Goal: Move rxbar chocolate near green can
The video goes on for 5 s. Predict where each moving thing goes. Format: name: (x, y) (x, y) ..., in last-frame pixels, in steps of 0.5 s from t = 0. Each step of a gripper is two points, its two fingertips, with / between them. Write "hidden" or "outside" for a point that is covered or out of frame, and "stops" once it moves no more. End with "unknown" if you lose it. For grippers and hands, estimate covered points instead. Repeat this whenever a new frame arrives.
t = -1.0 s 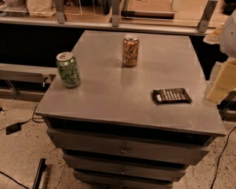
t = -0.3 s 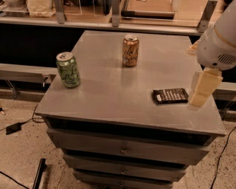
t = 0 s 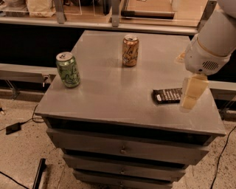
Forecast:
black rxbar chocolate bar: (172, 96) (172, 96) (172, 96) (172, 96) (172, 96) (172, 96) (172, 95) (175, 96) (174, 95) (151, 86) (128, 80)
robot gripper with yellow fingers: (185, 110)/(176, 61) (184, 111)/(175, 62) (187, 109)/(175, 63) (183, 110)/(172, 70) (179, 111)/(169, 77) (176, 109)/(167, 83) (174, 102)/(170, 87) (177, 103)/(172, 87) (176, 103)/(171, 87) (155, 93)/(147, 77) (132, 87)/(124, 70)

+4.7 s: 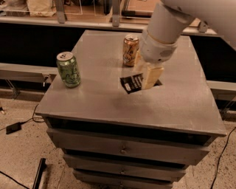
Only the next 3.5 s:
black rxbar chocolate bar: (140, 82) (121, 79) (104, 78) (90, 78) (89, 88) stops
robot gripper with yellow fingers: (144, 89)/(136, 72) (126, 86)/(118, 69) (109, 85)/(100, 69) (95, 85)/(86, 69) (94, 87)/(81, 66) (104, 93)/(79, 57) (119, 94)/(93, 52) (130, 93)/(108, 51)

